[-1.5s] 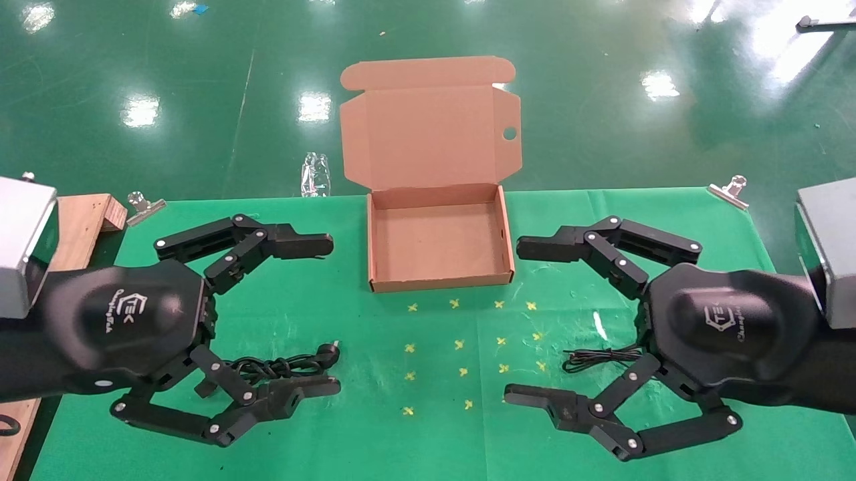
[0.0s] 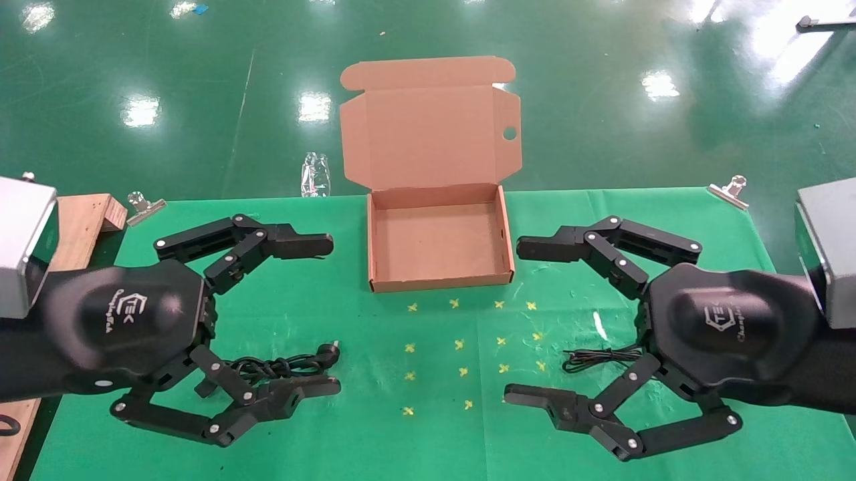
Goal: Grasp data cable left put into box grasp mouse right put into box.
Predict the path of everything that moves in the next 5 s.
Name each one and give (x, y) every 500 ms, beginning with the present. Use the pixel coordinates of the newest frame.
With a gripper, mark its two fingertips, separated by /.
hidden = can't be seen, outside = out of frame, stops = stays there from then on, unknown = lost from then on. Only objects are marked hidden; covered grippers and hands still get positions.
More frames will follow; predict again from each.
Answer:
robot's left gripper: (326, 384)/(324, 277) (320, 405)/(318, 318) (321, 407)/(319, 322) (309, 429)/(311, 351) (285, 419)/(289, 357) (282, 392)/(281, 339) (280, 393)/(280, 340) (280, 393)/(280, 340) (280, 393)/(280, 340) (281, 391)/(281, 343) (284, 383)/(283, 350)
robot's right gripper: (535, 373)/(541, 263) (533, 384)/(541, 285) (532, 382)/(541, 289) (555, 401)/(564, 322) (583, 439)/(592, 364) (597, 451)/(607, 375) (640, 455)/(647, 388) (637, 393)/(645, 340) (612, 364)/(621, 316) (611, 361)/(619, 316) (610, 355)/(615, 324)

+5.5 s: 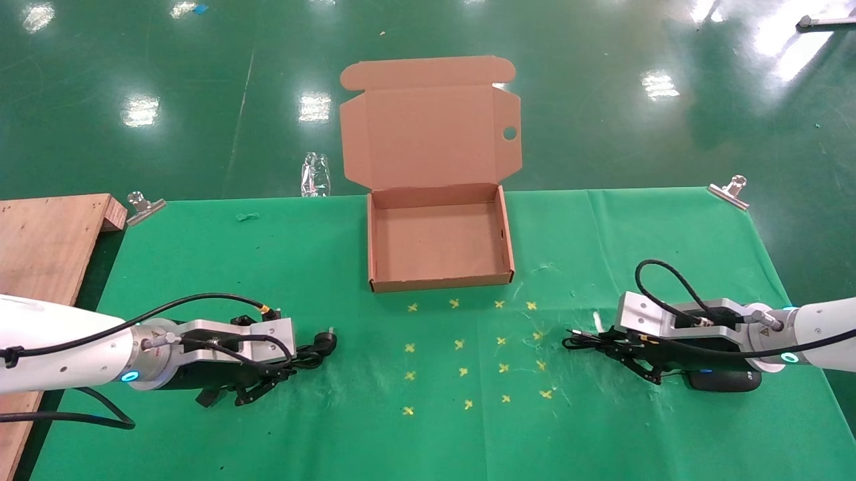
bundled black power cable: (272, 366) (267, 339) (436, 230) (448, 228) (460, 227) (472, 226) stops
black wired mouse: (705, 369) (706, 367) (647, 261) (635, 248) (623, 235) (611, 222) (444, 169) (423, 182) (423, 243) (438, 247) (439, 247)
robot's left gripper: (285, 374)/(285, 360) (294, 336)/(293, 325) (418, 242)/(417, 230) (457, 225)/(458, 214) (453, 224)/(454, 210) (345, 144)/(331, 114) (291, 128)/(259, 83) stops
robot's right gripper: (609, 346)/(612, 333) (614, 310)/(615, 306) (652, 198)/(654, 194) (691, 174)/(693, 169) (684, 159)/(687, 154) (590, 129)/(592, 123) (447, 121)/(448, 115) (405, 132)/(406, 127) (450, 199)/(451, 194) (465, 220)/(466, 213) (459, 218)/(465, 197)

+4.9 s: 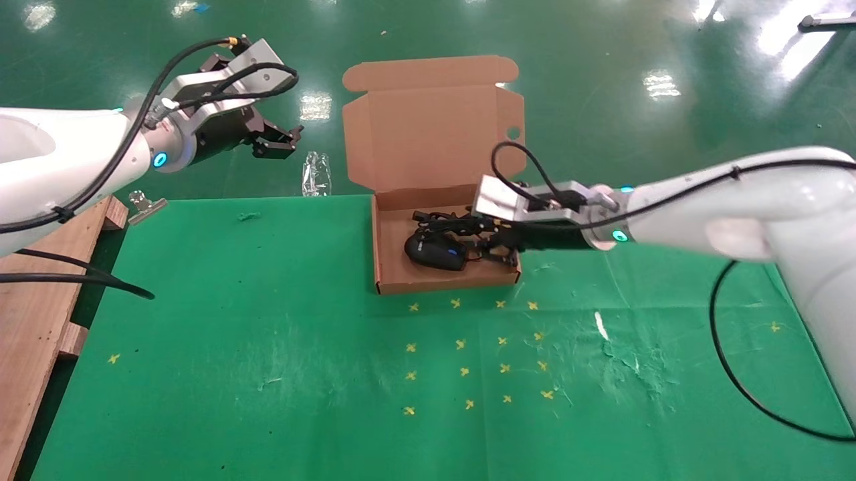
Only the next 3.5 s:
robot's left gripper: (290, 131)/(255, 82) (290, 131)/(255, 82) (292, 155)/(258, 108) (311, 237)/(282, 195) (341, 299)/(317, 251) (358, 341)/(342, 273) (326, 378)/(323, 267) (319, 382)/(318, 266)
robot's right gripper: (460, 218)/(464, 201) (462, 219)/(478, 182) (479, 228)/(503, 174) (505, 271)/(526, 196) (534, 362)/(541, 254) (536, 369)/(542, 259) stops

